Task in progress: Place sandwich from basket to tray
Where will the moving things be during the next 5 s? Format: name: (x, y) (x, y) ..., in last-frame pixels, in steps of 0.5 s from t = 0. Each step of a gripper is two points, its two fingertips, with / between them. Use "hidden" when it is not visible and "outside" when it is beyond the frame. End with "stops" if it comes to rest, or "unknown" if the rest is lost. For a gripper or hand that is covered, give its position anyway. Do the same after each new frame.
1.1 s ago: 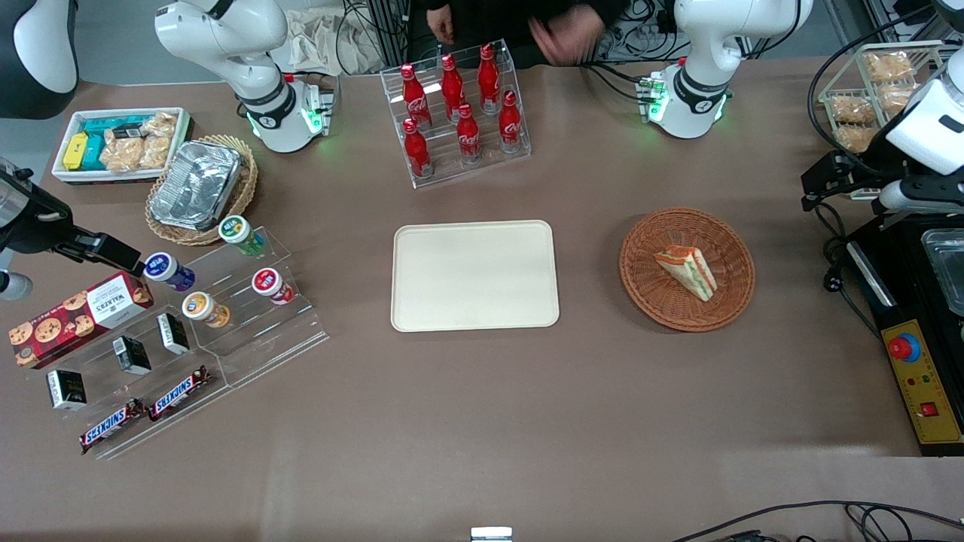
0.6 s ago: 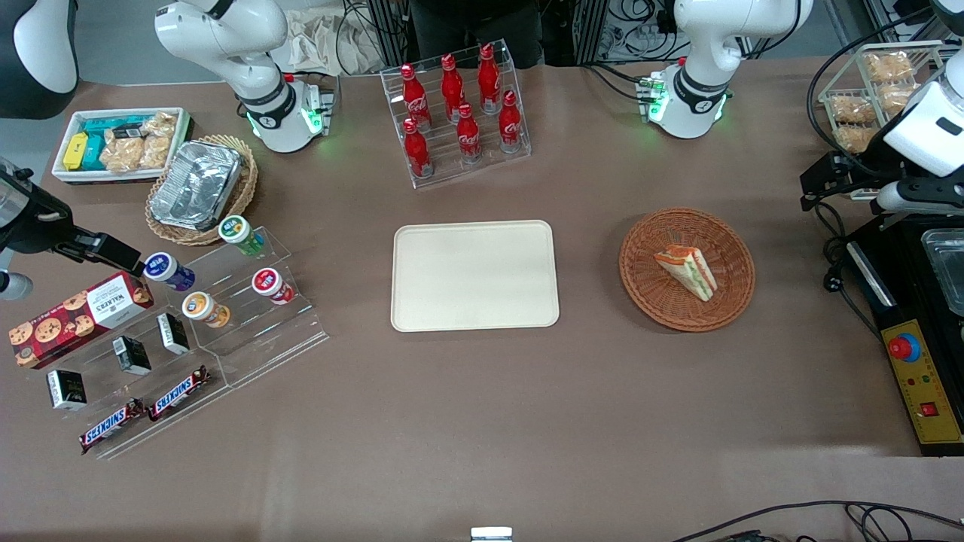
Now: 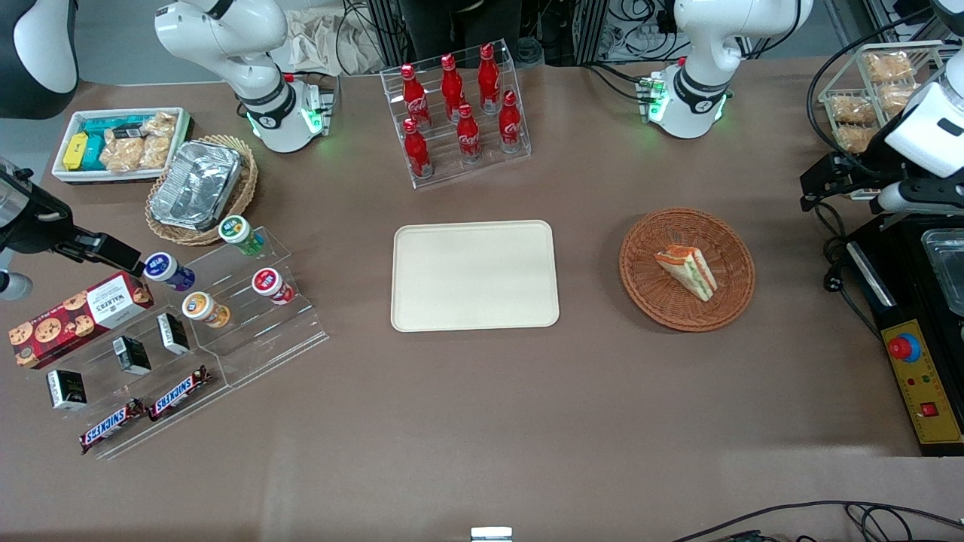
triangular sandwich: (688, 271) (688, 271) (688, 271) (688, 271) (688, 271) (688, 271) (689, 271) (694, 268) (712, 265) (679, 259) (611, 249)
gripper: (803, 207)/(865, 210) (778, 212)/(829, 196) (748, 229)/(789, 203) (706, 245)/(736, 218) (694, 254)/(720, 226) (687, 266)/(711, 238) (680, 270)/(703, 243) (686, 269)/(695, 258) (710, 259)/(717, 253) (677, 245)/(687, 242) (594, 216)/(605, 216)

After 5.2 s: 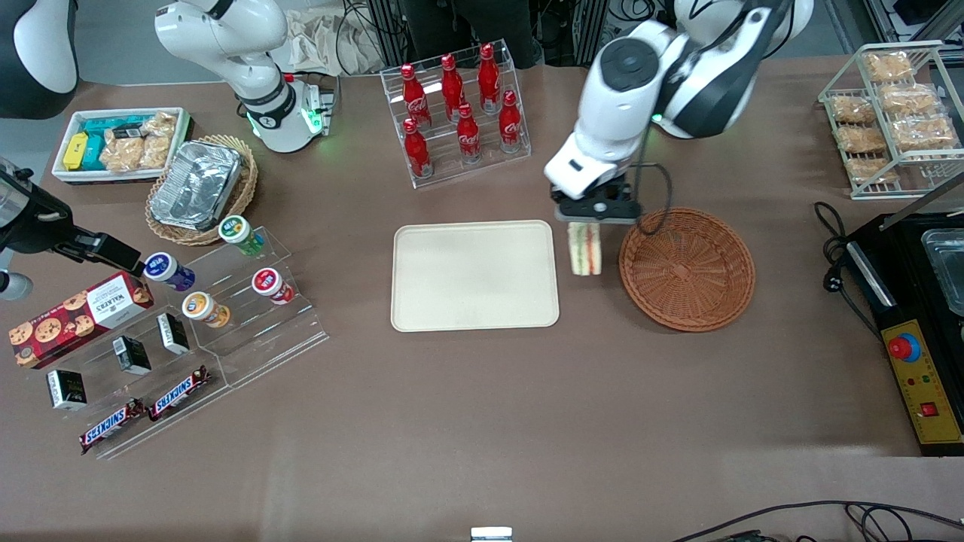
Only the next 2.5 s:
triangular sandwich: (584, 245) (531, 267) stops
gripper: (574, 219)/(585, 220) (520, 245)/(528, 246) (519, 256)/(527, 257) (515, 259)/(536, 261) (535, 258)/(580, 255) (634, 255)/(687, 248)

